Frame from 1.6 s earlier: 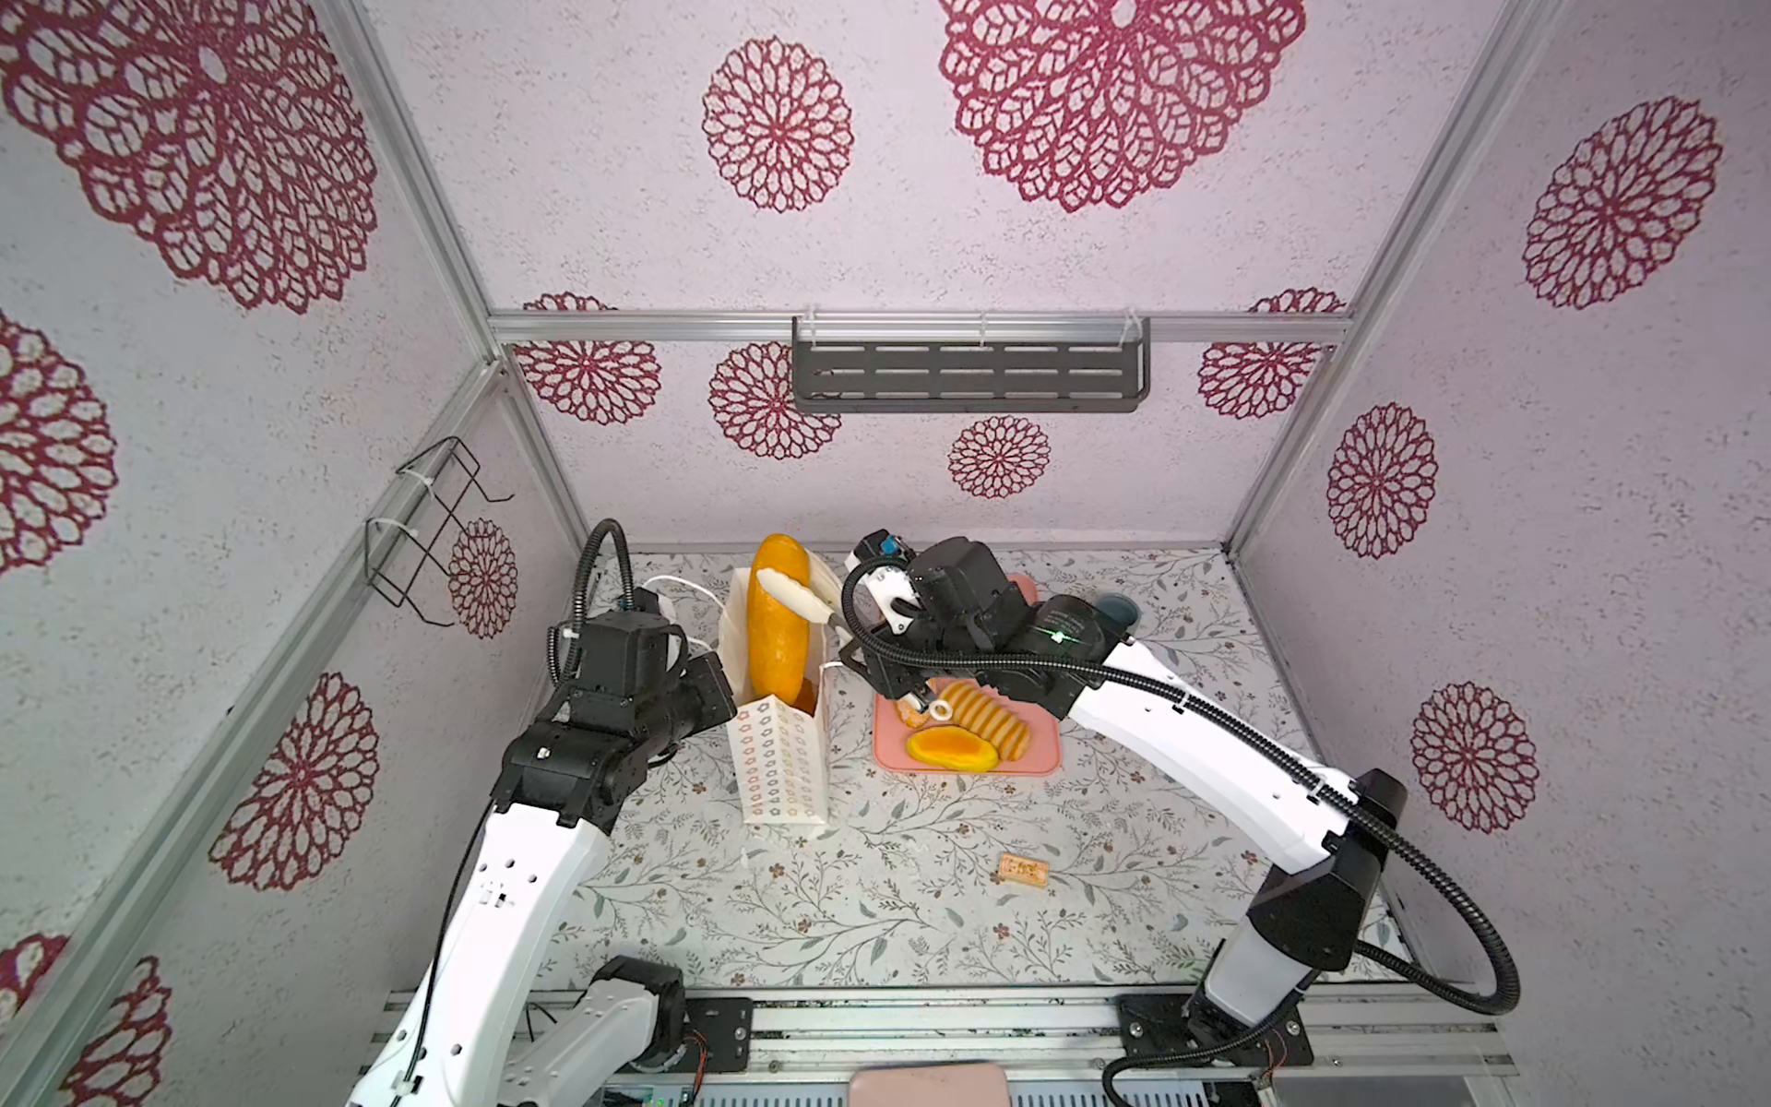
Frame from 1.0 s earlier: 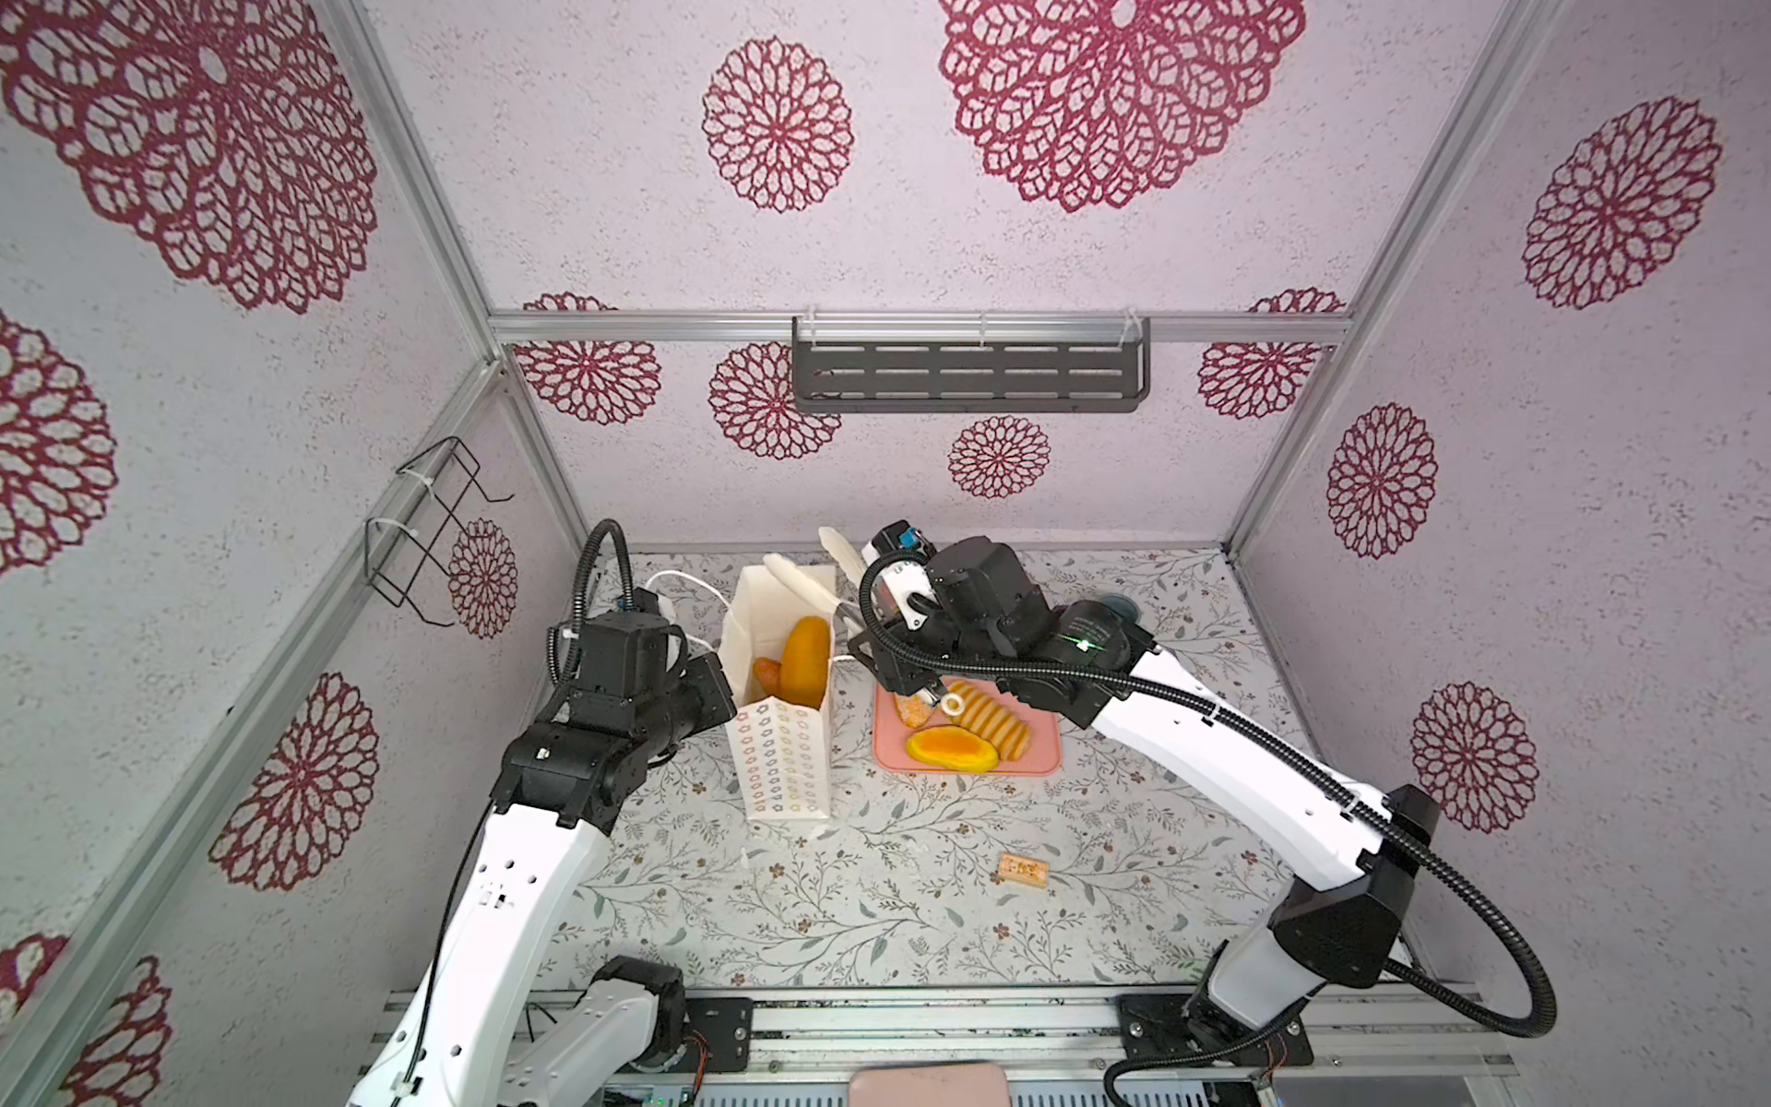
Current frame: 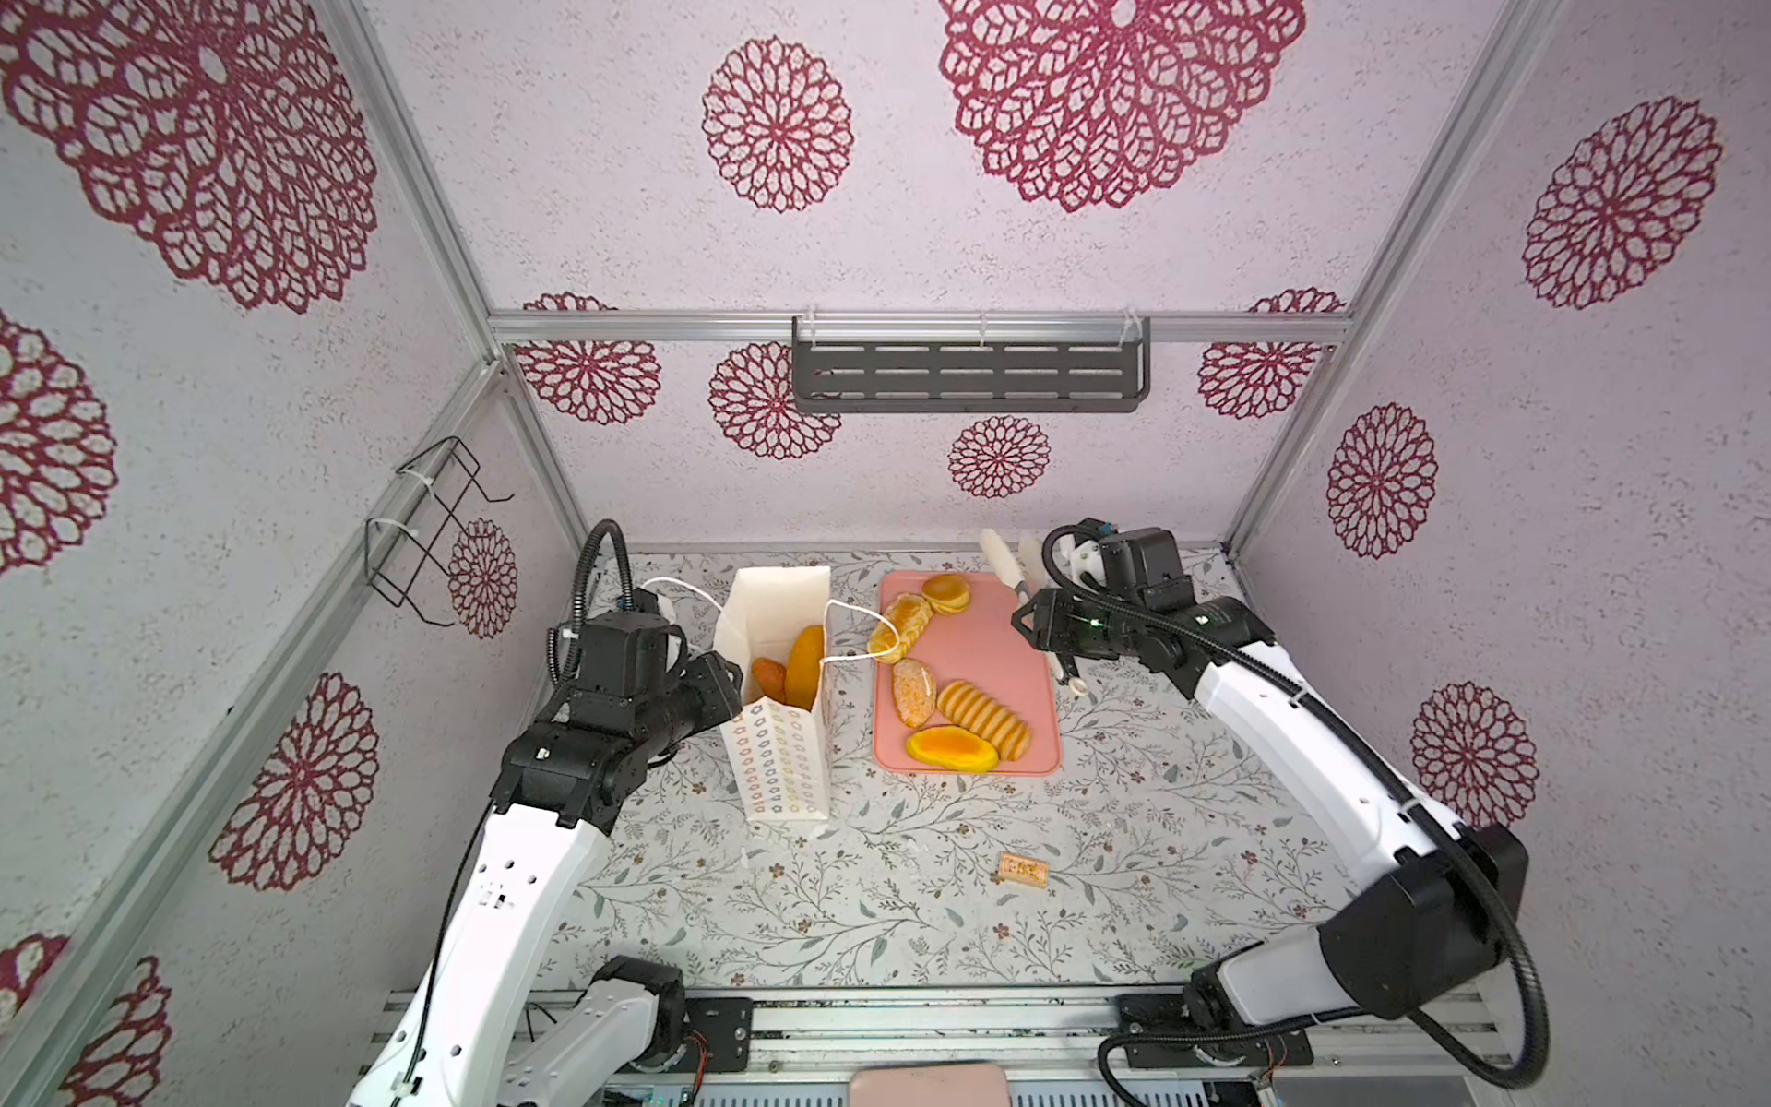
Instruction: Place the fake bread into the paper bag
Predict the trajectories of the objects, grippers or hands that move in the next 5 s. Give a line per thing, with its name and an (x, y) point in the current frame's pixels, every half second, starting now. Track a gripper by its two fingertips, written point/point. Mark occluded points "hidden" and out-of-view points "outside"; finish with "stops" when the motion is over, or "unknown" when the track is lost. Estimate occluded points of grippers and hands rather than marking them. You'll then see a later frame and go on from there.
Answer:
small round bun: (944, 592) (944, 592) (944, 592) (944, 592) (945, 593) (949, 595) (954, 597) (959, 564) (892, 523) (837, 538) (806, 582)
white-tipped tongs: (1038, 601) (1017, 609) (1000, 612) (991, 612) (987, 613) (994, 617) (1001, 622) (1010, 599) (965, 575) (921, 590) (891, 623)
robot's right gripper: (1015, 619)/(1042, 625) (997, 636)/(1018, 650) (982, 616)/(1005, 633) (974, 616)/(997, 636) (967, 619)/(987, 638) (966, 618)/(981, 632) (975, 631)/(985, 640) (999, 607)/(1009, 614) (930, 585)/(943, 585) (882, 622)/(897, 615) (872, 650)/(887, 641)

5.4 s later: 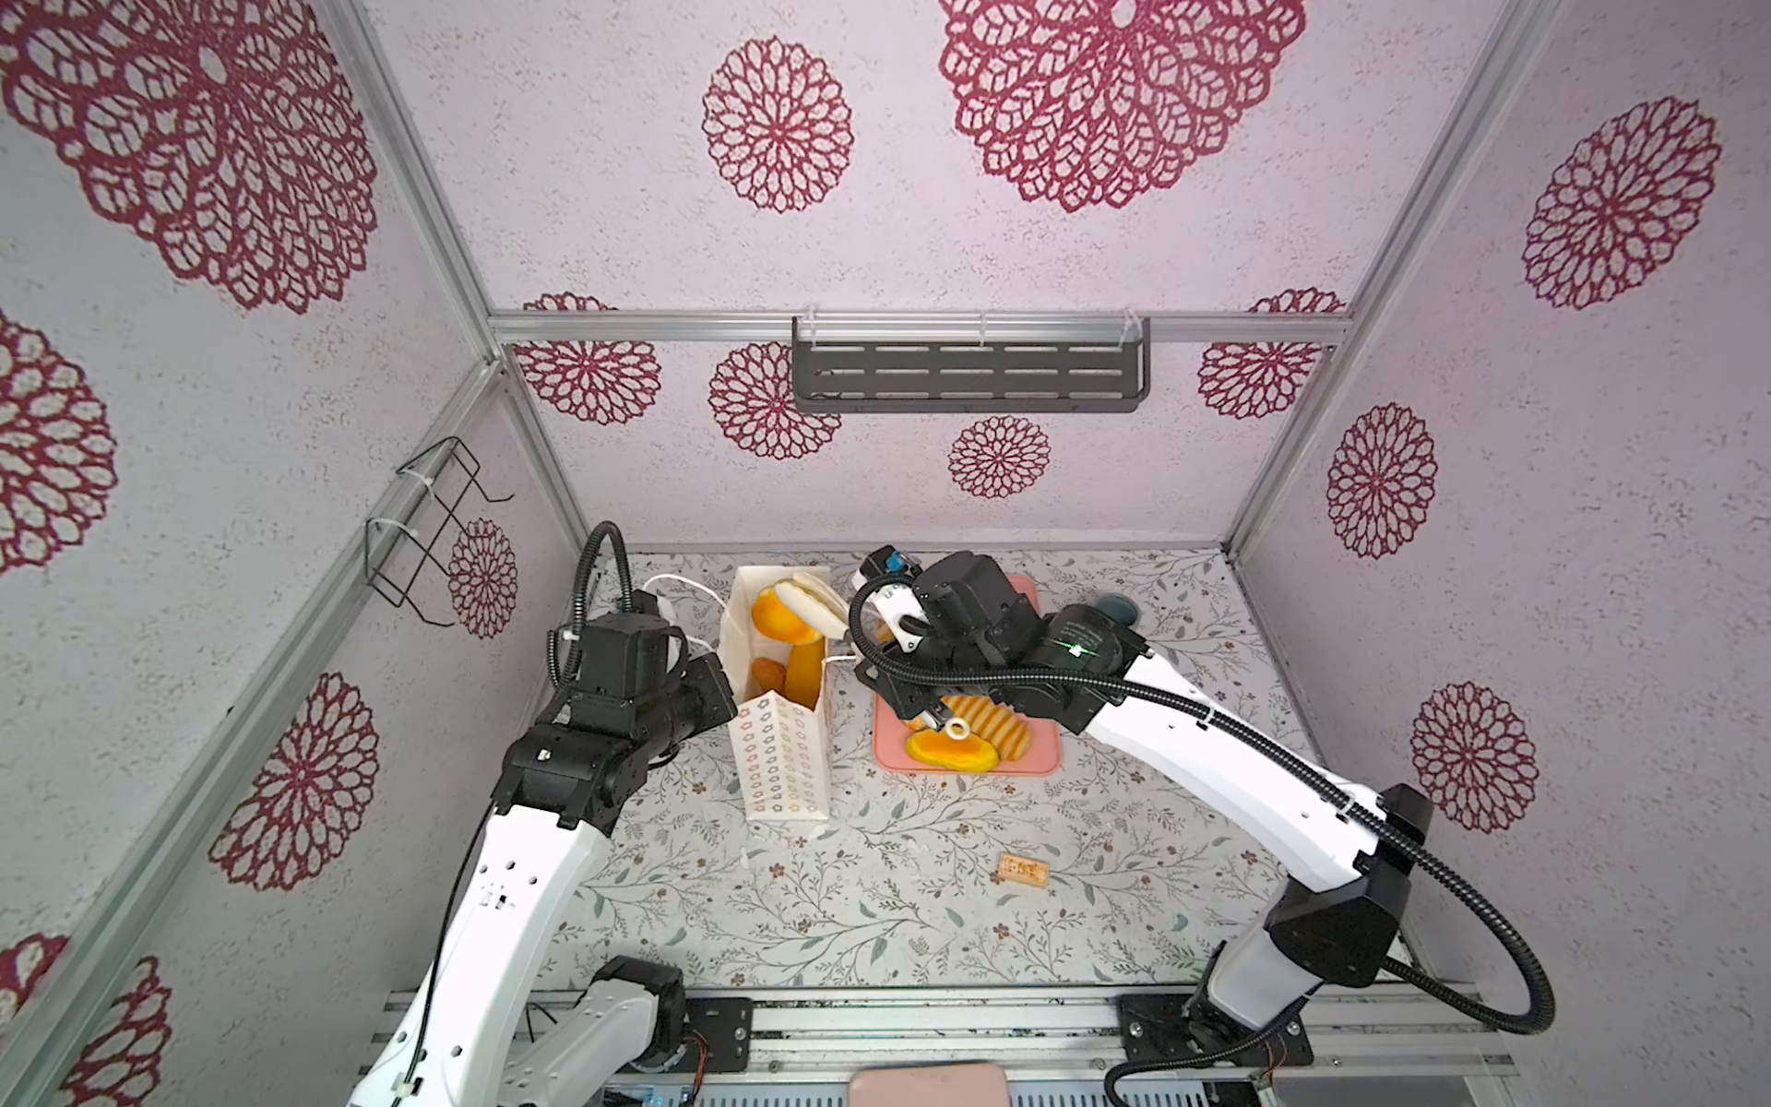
white-tipped tongs: (869, 648) (868, 651) (968, 666) (1027, 681) (991, 659) (977, 630) (968, 630) (953, 637) stops
robot's left gripper: (723, 680)/(725, 680) (727, 679)/(728, 678) (709, 692)/(748, 676) (703, 701)/(742, 685) (700, 700)/(739, 682) stops
robot's right gripper: (858, 674)/(876, 662) (850, 677)/(880, 658) (951, 657)/(985, 648) (1007, 716)/(1036, 717) (964, 675)/(989, 681) (969, 633)/(993, 649) (953, 642)/(977, 660) (937, 651)/(960, 668) (931, 644)/(953, 660) stops

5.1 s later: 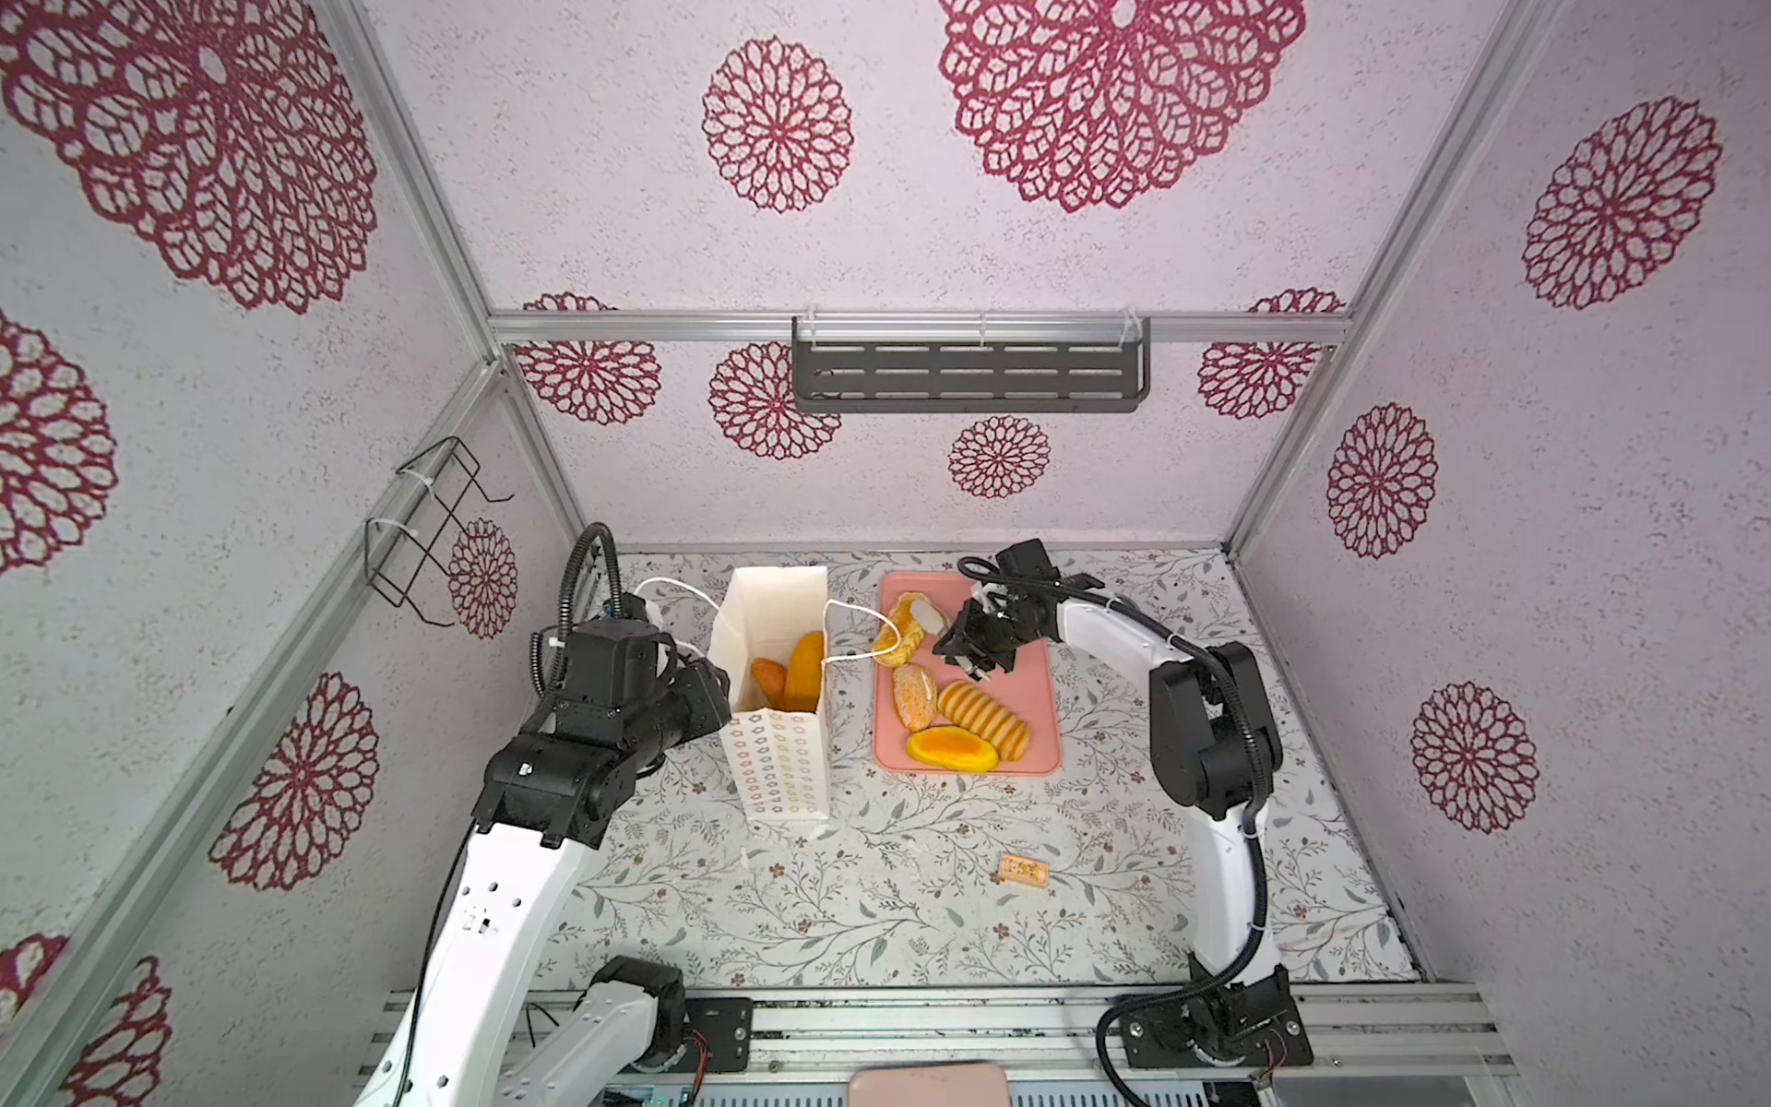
braided yellow bread: (899, 628) (933, 567) (905, 545) (819, 526) (787, 583) (781, 659) (766, 684) stops
white-tipped tongs: (952, 639) (985, 589) (971, 581) (908, 578) (871, 625) (866, 632) (915, 635) (1047, 692) (1067, 726) (1058, 755) (1049, 765)
robot's right gripper: (935, 648)/(946, 657) (967, 605)/(979, 611) (951, 597)/(965, 598) (887, 600)/(901, 594) (851, 649)/(866, 642) (843, 660)/(872, 646) (903, 633)/(934, 622) (1041, 691)/(1070, 696) (1057, 780)/(1089, 791) (1044, 787)/(1075, 802) (1034, 788)/(1059, 803)

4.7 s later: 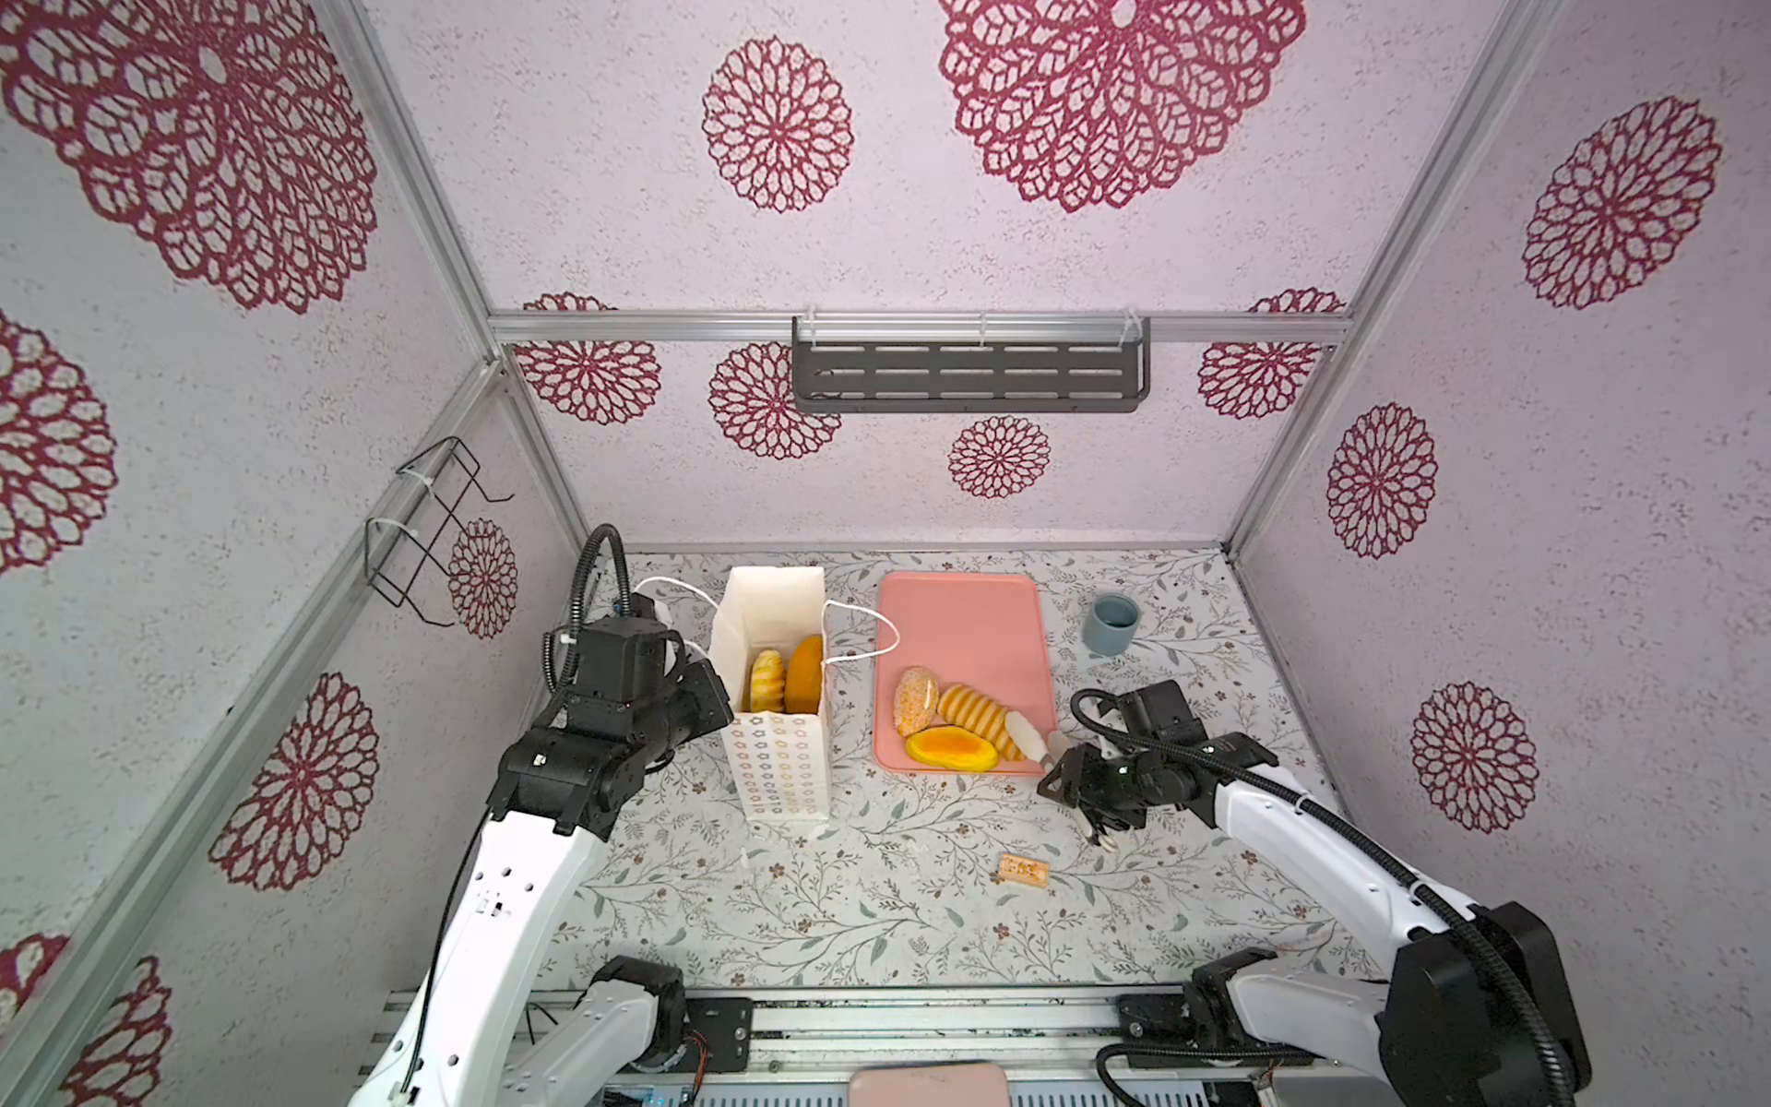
ridged striped bread: (985, 722) (982, 720) (982, 720) (1002, 708) (1010, 637) (1018, 531) (869, 526) (780, 559) (773, 582) (776, 590) (780, 595)
white-tipped tongs: (1054, 767) (1046, 764) (1052, 764) (1068, 756) (1081, 703) (1104, 628) (985, 614) (894, 625) (880, 639) (872, 643) (866, 645)
robot's right gripper: (1040, 790)/(1068, 805) (1030, 785)/(1054, 800) (1034, 786)/(1048, 796) (1050, 774)/(1061, 783) (1061, 735)/(1073, 742) (1076, 636)/(1088, 641) (963, 629)/(976, 628) (885, 640)/(902, 632) (892, 653)/(908, 641) (864, 666)/(879, 652) (884, 658)/(900, 644)

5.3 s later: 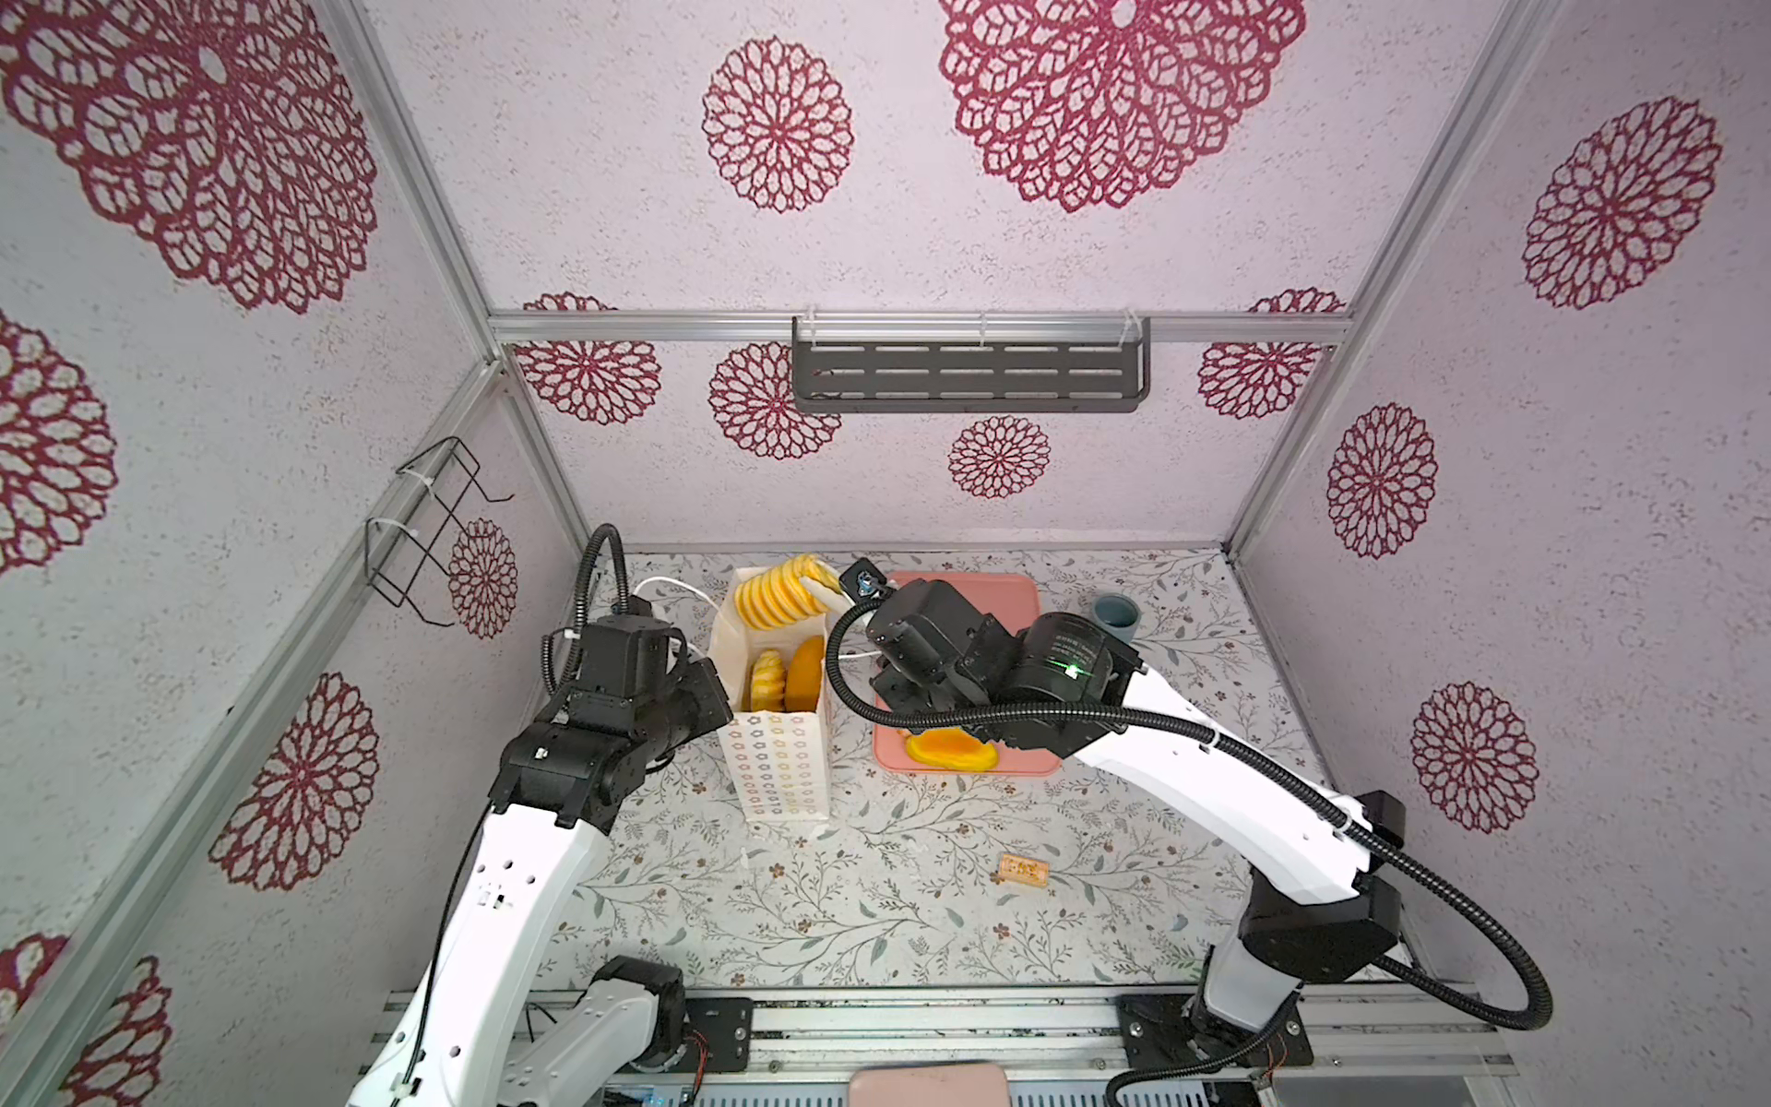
ridged striped bread: (786, 592) (783, 637) (775, 700) stops
oval sesame roll: hidden hidden (913, 700) (913, 700) (913, 700) (913, 700) (913, 700) (913, 700) (913, 700) (933, 649) (944, 564)
white-tipped tongs: (880, 639) (858, 664) (888, 631) (970, 652) (1002, 677) (978, 696) (961, 703) (951, 705) (949, 706) (978, 666) (1000, 604)
robot's right gripper: (893, 659)/(909, 644) (874, 679)/(901, 651) (887, 655)/(922, 629) (1026, 644)/(1058, 643) (984, 698)/(1012, 705) (967, 717)/(998, 726) (947, 722)/(978, 730) (941, 724)/(972, 731) (944, 725)/(965, 730) (963, 691)/(979, 696) (986, 613)/(1000, 617)

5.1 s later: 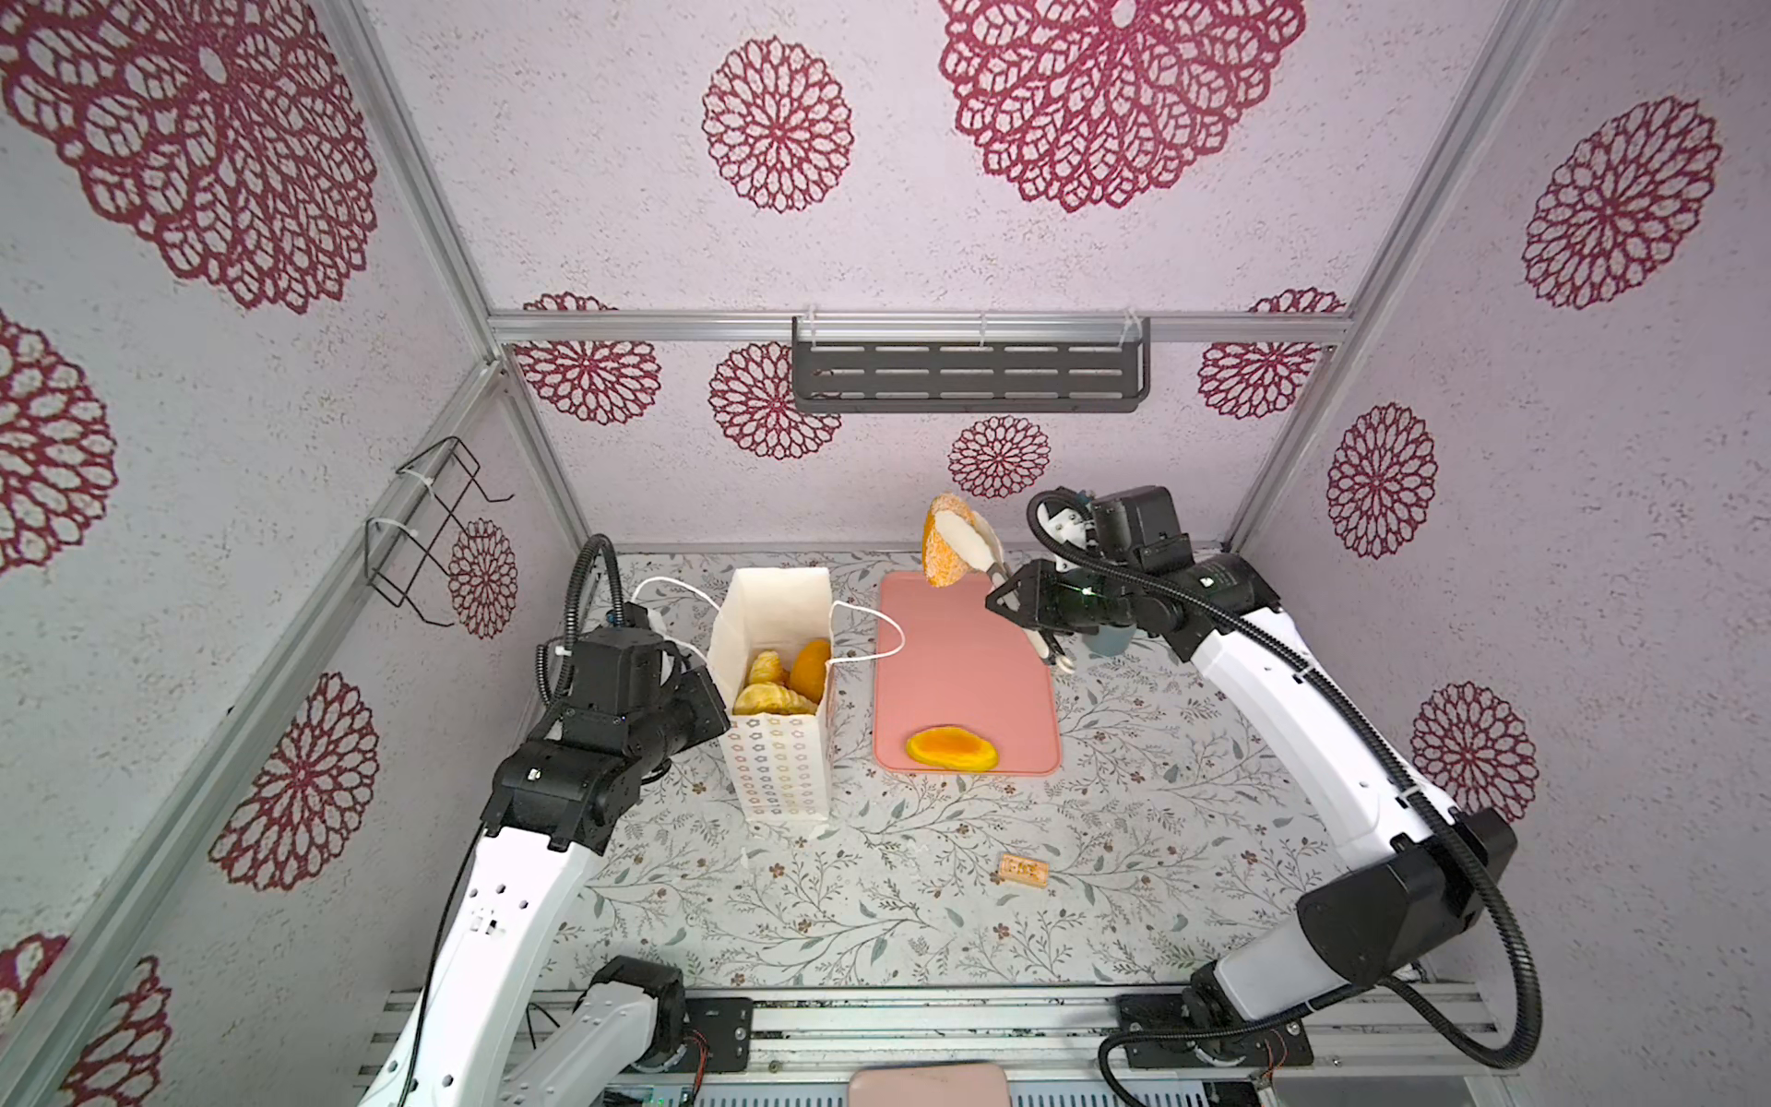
oval sesame roll: (946, 540) (877, 515) (808, 573) (791, 625) (799, 661) stops
white-tipped tongs: (1005, 587) (955, 584) (894, 631) (872, 658) (874, 654) (916, 627) (1028, 656) (996, 759) (965, 788) (964, 774) (977, 758)
robot's right gripper: (987, 602)/(1002, 605) (939, 600)/(952, 598) (881, 649)/(893, 644) (861, 684)/(880, 675) (859, 683)/(888, 669) (899, 644)/(928, 632) (1008, 674)/(1034, 671) (968, 800)/(991, 797) (948, 825)/(969, 823) (957, 802)/(977, 803) (960, 778)/(980, 780)

